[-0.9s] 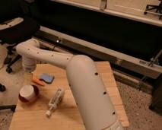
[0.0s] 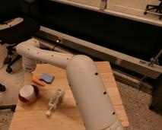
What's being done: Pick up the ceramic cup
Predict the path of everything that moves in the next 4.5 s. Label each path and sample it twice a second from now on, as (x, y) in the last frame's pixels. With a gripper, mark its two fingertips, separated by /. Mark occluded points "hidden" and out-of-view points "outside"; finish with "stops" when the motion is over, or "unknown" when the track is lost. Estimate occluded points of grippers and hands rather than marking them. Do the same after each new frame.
white ceramic cup: (28, 93) (28, 93) (28, 93) (28, 93) (28, 93) (28, 93) (28, 93) (27, 93) (27, 94) (26, 97)
dark red bowl: (29, 94) (29, 94) (29, 94) (29, 94) (29, 94) (29, 94) (29, 94) (29, 94) (29, 95) (27, 98)
robot's right gripper: (31, 72)/(29, 86) (31, 72)/(29, 86) (31, 72)/(29, 86) (31, 72)/(29, 86) (23, 74)/(20, 89) (20, 78)/(16, 93) (28, 77)/(23, 93) (29, 81)/(26, 96) (27, 87)/(26, 92) (24, 93)/(24, 94)

